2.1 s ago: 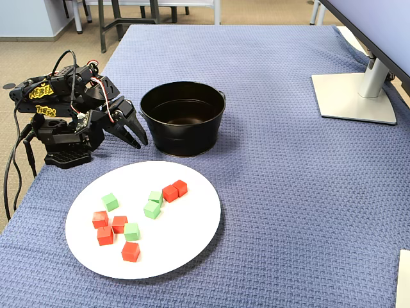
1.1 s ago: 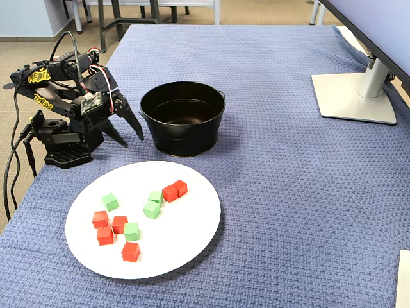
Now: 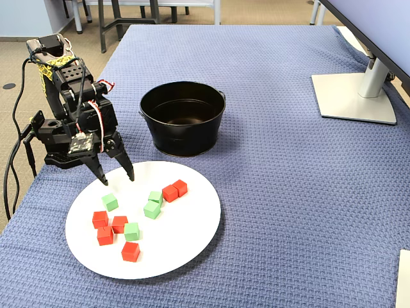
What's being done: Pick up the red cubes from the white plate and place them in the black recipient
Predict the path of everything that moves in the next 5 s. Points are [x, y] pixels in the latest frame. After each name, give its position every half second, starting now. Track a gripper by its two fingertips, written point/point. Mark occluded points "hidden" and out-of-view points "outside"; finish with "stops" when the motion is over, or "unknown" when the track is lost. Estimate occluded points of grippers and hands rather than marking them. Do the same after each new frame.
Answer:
red cube: [101, 219] [101, 219] [101, 219] [101, 219] [100, 219] [110, 195] [137, 137] [154, 102] hidden hidden hidden
gripper: [112, 188]/[126, 186] [100, 202]/[115, 200] [99, 215]/[114, 215] [98, 224]/[111, 223] [97, 229]/[107, 227] [95, 222]/[97, 221] [127, 163]/[130, 163] [162, 101]/[164, 100] [173, 94]/[188, 86] [157, 160]/[162, 163] [175, 174]/[180, 178]

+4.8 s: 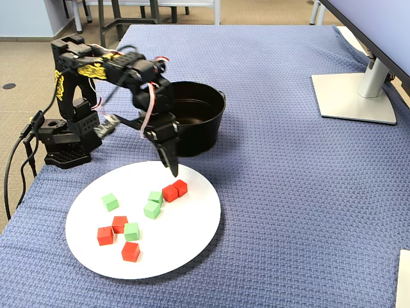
red cube: [180, 188] [180, 188] [180, 188] [179, 181] [177, 175] [185, 122] [185, 116] hidden hidden hidden hidden
gripper: [170, 169]/[173, 173] [176, 177]/[186, 182] [175, 182]/[185, 188] [177, 187]/[185, 191] [177, 181]/[179, 182] [182, 125]/[184, 125] [189, 90]/[203, 84] [171, 155]/[182, 160] [163, 187]/[173, 195] [165, 189]/[176, 196] [166, 191]/[175, 196]

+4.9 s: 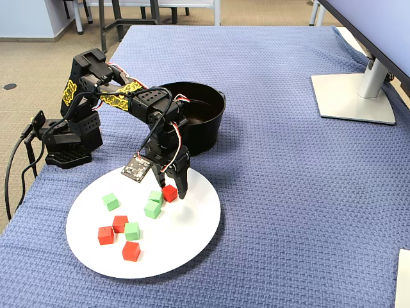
red cube: [170, 193] [168, 187] [183, 117] [189, 117] [192, 128] stops
red cube: [120, 224] [120, 224] [120, 224] [120, 224] [120, 224] [120, 224] [120, 224] [120, 224] [120, 224] [117, 218] [151, 144]
gripper: [167, 191]/[176, 196] [167, 187]/[168, 188] [183, 120]/[185, 120] [185, 86]/[202, 79] [152, 155]/[160, 160] [133, 198]/[148, 201] [112, 205]/[131, 201] [112, 217]/[130, 215] [114, 229]/[126, 229] [115, 228]/[117, 228] [144, 151]/[147, 151]

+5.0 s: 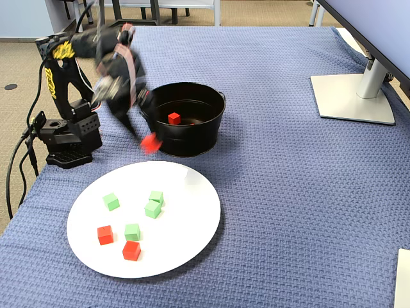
red cube: [151, 144] [181, 113] [179, 122] stops
red cube: [105, 235] [105, 235] [104, 236] [104, 236] [104, 236] [108, 227] [131, 182] [153, 136] [173, 106] [183, 128] [183, 128]
gripper: [144, 151]/[147, 151] [173, 95]/[182, 89] [140, 154]/[161, 148] [118, 215]/[139, 207] [100, 224]/[122, 217] [95, 245]/[113, 238] [94, 240]/[97, 240] [146, 147]/[148, 146] [170, 106]/[172, 104] [162, 130]/[185, 119] [133, 209]/[154, 208]

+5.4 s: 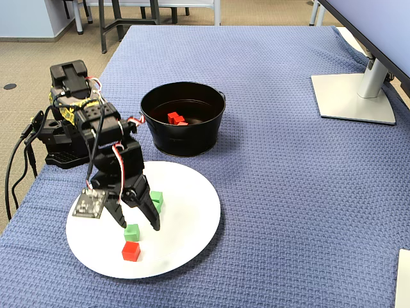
red cube: [131, 252] [131, 252] [129, 251] [127, 250] [125, 242] [147, 174] [180, 103] [184, 115] [187, 126] stops
gripper: [130, 230]/[150, 232] [121, 242]/[143, 242] [120, 250]/[135, 250] [121, 254]/[127, 254] [121, 251]/[123, 251] [150, 166]/[152, 166] [174, 100]/[176, 99] [155, 111]/[166, 104] [136, 141]/[139, 140] [135, 144]/[135, 144] unknown

